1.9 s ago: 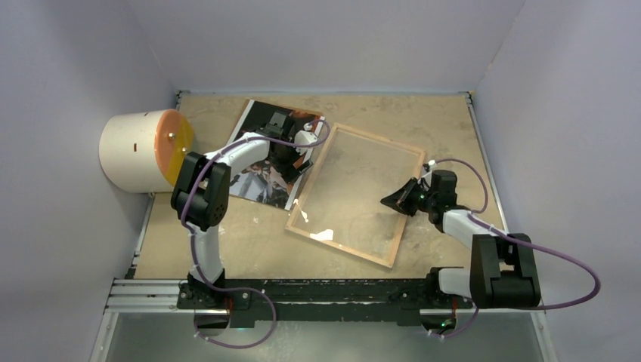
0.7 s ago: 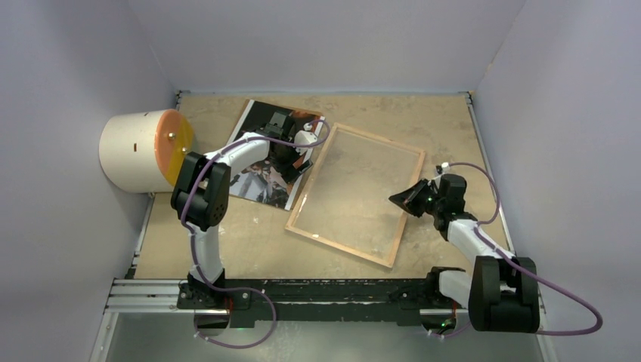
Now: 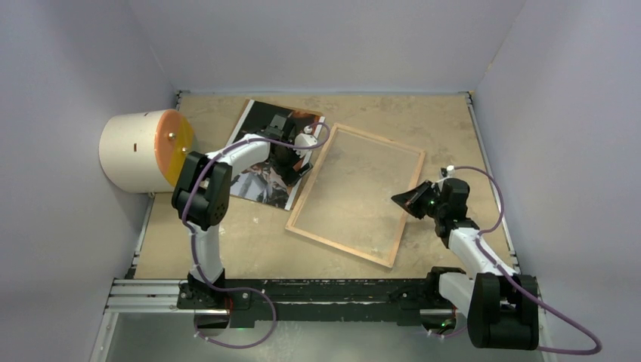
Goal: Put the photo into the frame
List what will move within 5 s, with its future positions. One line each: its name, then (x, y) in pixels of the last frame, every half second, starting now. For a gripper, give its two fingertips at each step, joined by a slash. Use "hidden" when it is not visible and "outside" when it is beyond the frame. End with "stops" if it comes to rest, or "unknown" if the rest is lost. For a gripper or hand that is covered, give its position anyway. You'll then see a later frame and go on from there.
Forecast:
robot's right gripper: (393, 197)/(393, 197) (392, 192)/(392, 192) (390, 182)/(390, 182) (381, 182)/(381, 182) (379, 177)/(379, 177) (379, 174)/(379, 174) (379, 171)/(379, 171) (379, 170)/(379, 170) (378, 175)/(378, 175) (381, 184)/(381, 184) (388, 196)/(388, 196)

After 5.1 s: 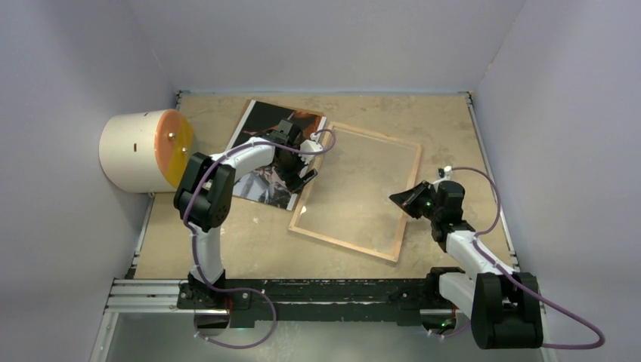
clear plastic sheet: (360, 189) (360, 189) (360, 185) (359, 182) (357, 181) (356, 179) (354, 173) (356, 181) (358, 187) stops
robot's left gripper: (285, 172)/(299, 192) (285, 172)/(299, 192) (285, 172)/(299, 192) (285, 172)/(299, 192) (285, 172)/(299, 192) (278, 171)/(293, 190) (262, 147)/(280, 163) (258, 146)/(278, 161) (274, 152)/(292, 169) stops
robot's right gripper: (390, 196)/(390, 196) (390, 194)/(390, 194) (388, 185)/(388, 185) (384, 178)/(384, 178) (380, 175)/(380, 175) (379, 173)/(379, 173) (381, 154)/(381, 154) (378, 170)/(378, 170) (381, 190)/(381, 190) (388, 193)/(388, 193) (390, 193)/(390, 193)

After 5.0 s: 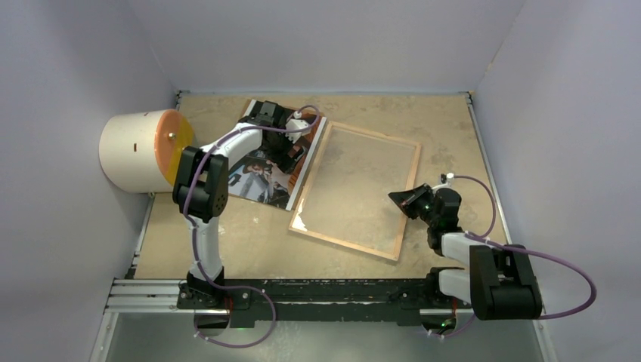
robot's left gripper: (276, 156)/(293, 173) (280, 161)/(296, 179) (280, 162)/(296, 180) (280, 162)/(296, 180) (282, 162)/(297, 180) (282, 162)/(298, 180) stops
robot's right gripper: (390, 193)/(390, 193) (391, 190)/(391, 190) (390, 191)/(390, 191) (390, 191)/(390, 191) (390, 191)/(390, 191) (391, 191)/(391, 191) (391, 194)/(391, 194) (394, 191)/(394, 191) (393, 184)/(393, 184) (392, 179)/(392, 179) (388, 181)/(388, 181)

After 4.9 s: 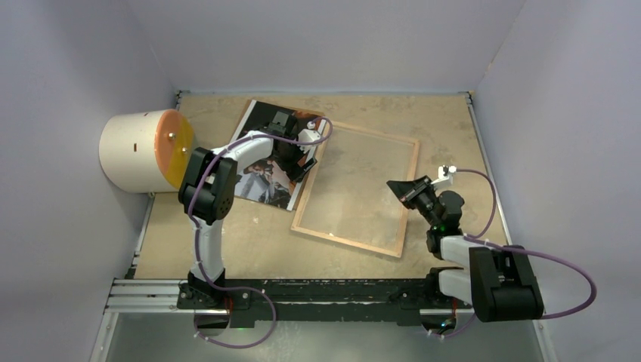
robot's right gripper: (388, 181)/(388, 181) (390, 187)/(392, 189) (388, 186)/(406, 198) (386, 186)/(406, 197) (384, 186)/(404, 197) (380, 190)/(402, 200) (378, 191)/(403, 200) (378, 195)/(405, 201) (380, 198)/(407, 204) (375, 197)/(402, 205) (392, 189)/(416, 202)

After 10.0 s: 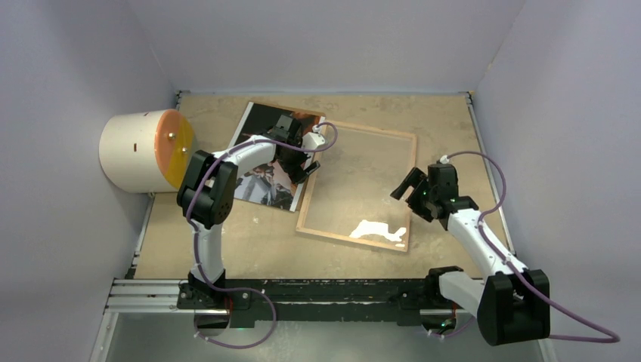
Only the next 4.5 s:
robot's left gripper: (290, 162)/(303, 182) (290, 162)/(303, 182) (290, 162)/(303, 182) (293, 171)/(305, 191) (295, 170)/(307, 191) (296, 168)/(308, 191) (310, 157)/(322, 181) (316, 171)/(325, 195) stops
robot's right gripper: (393, 194)/(413, 209) (390, 208)/(409, 222) (392, 211)/(411, 225) (389, 216)/(407, 230) (389, 217)/(407, 230) (389, 217)/(407, 230) (387, 216)/(404, 231) (383, 215)/(399, 230) (377, 212)/(390, 229) (375, 207)/(386, 224)

